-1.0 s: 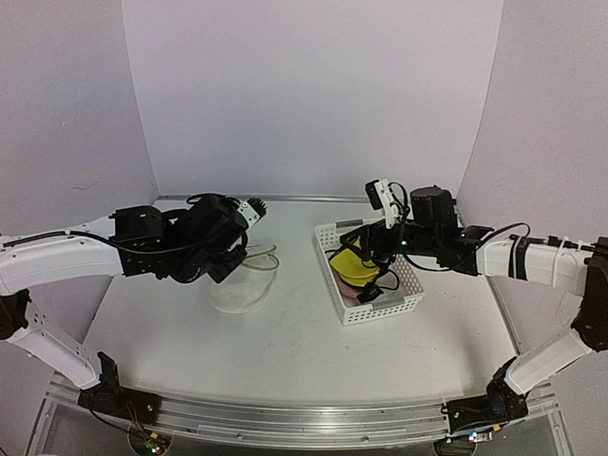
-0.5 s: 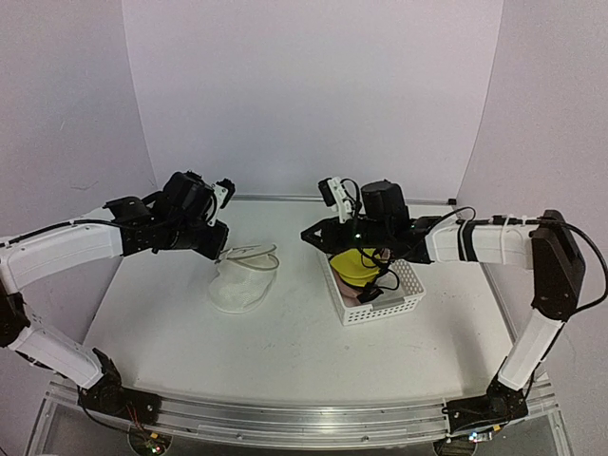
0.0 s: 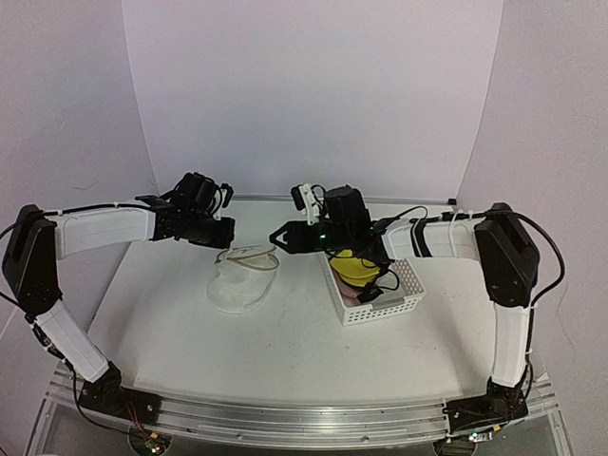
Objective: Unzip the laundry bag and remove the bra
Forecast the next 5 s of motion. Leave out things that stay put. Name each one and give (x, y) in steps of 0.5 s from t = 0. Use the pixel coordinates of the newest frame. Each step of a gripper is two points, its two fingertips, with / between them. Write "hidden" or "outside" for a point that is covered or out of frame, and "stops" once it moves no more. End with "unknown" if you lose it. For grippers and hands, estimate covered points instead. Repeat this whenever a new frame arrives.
white mesh laundry bag: (242, 279) (242, 279) (243, 279) (245, 279) (251, 275) (255, 274) (259, 292) (264, 308) (267, 317) stops
robot's left gripper: (231, 237)/(232, 237) (216, 237)/(220, 237) (208, 239)/(213, 239) (205, 241)/(210, 240) (205, 239)/(210, 238) (202, 246)/(203, 245) (199, 241)/(199, 241) (202, 236)/(202, 236) (201, 236)/(201, 236) (200, 236)/(201, 236) (187, 227)/(206, 219)
robot's right gripper: (272, 238)/(285, 238) (259, 244)/(279, 251) (259, 245)/(276, 258) (270, 257)/(275, 262) (273, 233)/(274, 233) (278, 237)/(278, 237) (281, 260)/(282, 260) (284, 282)/(285, 282) (290, 305)/(299, 308) (291, 285)/(305, 289) (311, 257)/(339, 255)

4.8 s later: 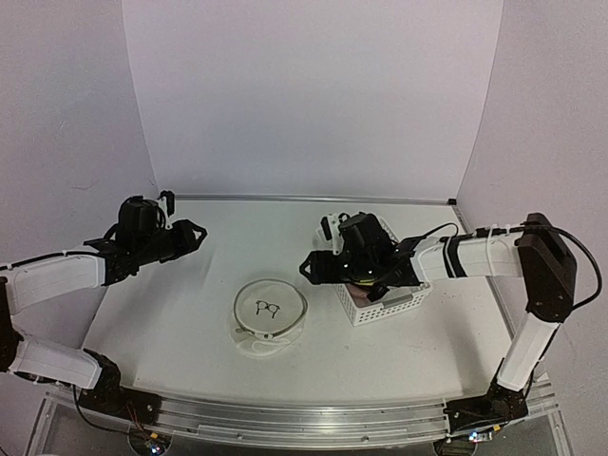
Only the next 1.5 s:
robot's left gripper: (193, 237)/(204, 232) (173, 207)/(203, 195) (156, 193)/(187, 181) (141, 193)/(174, 184)
robot's right gripper: (302, 269)/(325, 269) (360, 221)/(394, 224) (418, 203)/(451, 211) (441, 205)/(476, 214)

